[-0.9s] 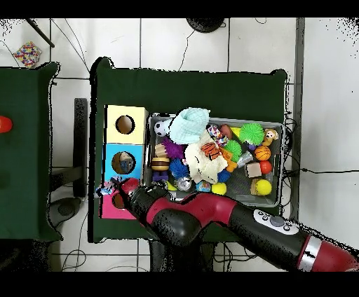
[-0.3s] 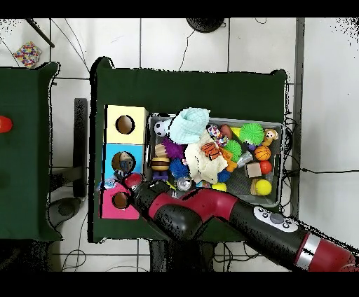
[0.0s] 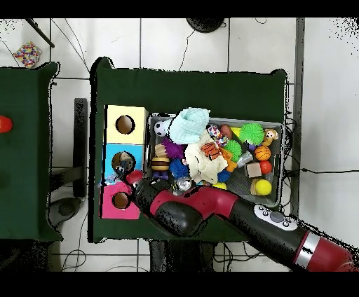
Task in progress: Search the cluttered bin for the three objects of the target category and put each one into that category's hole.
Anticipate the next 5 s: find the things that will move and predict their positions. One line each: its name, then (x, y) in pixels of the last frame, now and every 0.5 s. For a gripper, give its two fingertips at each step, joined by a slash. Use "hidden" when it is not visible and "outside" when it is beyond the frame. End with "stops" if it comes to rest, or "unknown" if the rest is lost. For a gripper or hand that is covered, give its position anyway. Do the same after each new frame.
small blue patterned soft toy: (111, 180) (116, 172) (119, 168) (119, 165) (119, 165) (119, 165) (119, 165) (118, 165) (120, 164) (125, 163) (126, 163)
gripper: (118, 174)/(118, 172) (122, 167)/(122, 165) (126, 164)/(125, 162) (127, 161)/(126, 159) (126, 161)/(126, 159) (126, 161)/(125, 159) (127, 162)/(125, 157) (128, 162)/(123, 154) (129, 161)/(124, 153) (131, 163)/(126, 154) (135, 167)/(131, 157)

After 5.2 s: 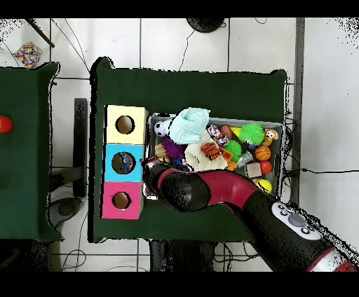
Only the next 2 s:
gripper: (147, 173)/(143, 163) (161, 174)/(158, 163) (152, 176)/(149, 165) (144, 181)/(140, 171) (145, 182)/(141, 172)

